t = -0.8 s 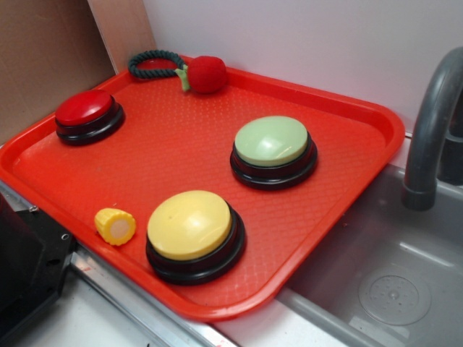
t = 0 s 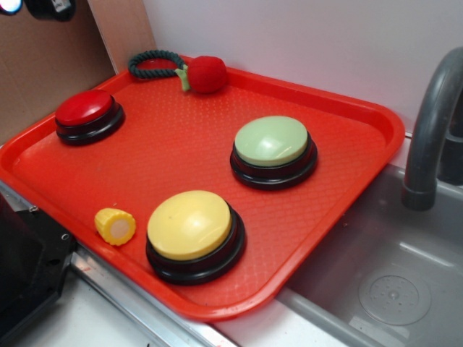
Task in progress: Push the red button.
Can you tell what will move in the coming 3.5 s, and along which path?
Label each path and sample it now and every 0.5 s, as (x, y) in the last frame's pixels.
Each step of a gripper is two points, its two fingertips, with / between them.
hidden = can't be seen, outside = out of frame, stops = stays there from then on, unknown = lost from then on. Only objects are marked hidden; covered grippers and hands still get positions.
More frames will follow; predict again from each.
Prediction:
robot's right gripper: (26, 11)/(69, 16) (28, 61)/(77, 55) (44, 90)/(91, 85) (57, 106)/(102, 105) (60, 103)/(104, 103) (57, 91)/(103, 91) (57, 81)/(103, 81) (52, 70)/(99, 69)

